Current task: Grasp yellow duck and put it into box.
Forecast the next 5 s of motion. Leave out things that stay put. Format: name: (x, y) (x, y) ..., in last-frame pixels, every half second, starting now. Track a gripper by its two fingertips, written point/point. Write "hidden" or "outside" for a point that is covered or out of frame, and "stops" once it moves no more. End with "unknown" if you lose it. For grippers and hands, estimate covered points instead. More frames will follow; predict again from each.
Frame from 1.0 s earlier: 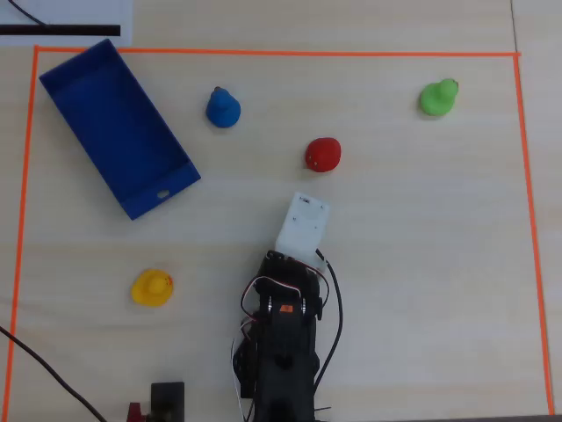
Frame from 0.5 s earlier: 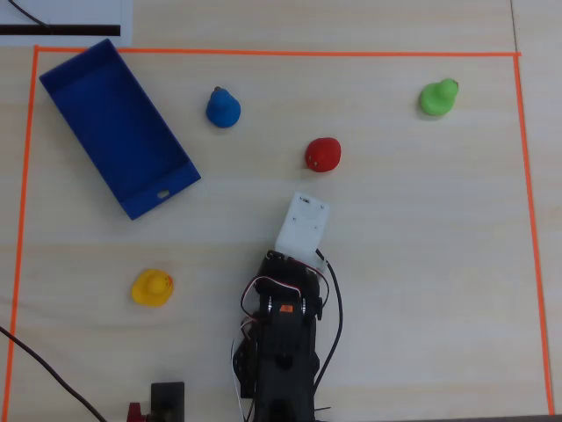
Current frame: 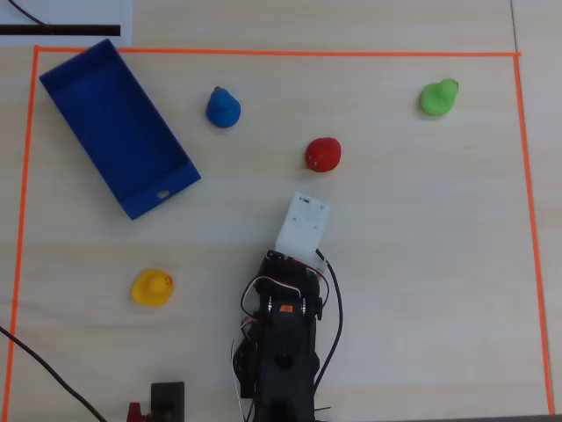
gripper: (286, 261)/(285, 261) (286, 261)/(285, 261) (286, 261)/(285, 261) (285, 261)/(284, 261) (263, 260)/(213, 243) (181, 296)/(126, 288) (182, 293)/(129, 283) (178, 290)/(167, 287) (166, 216)/(159, 213) (114, 171)/(107, 168) (153, 153)/(129, 143)

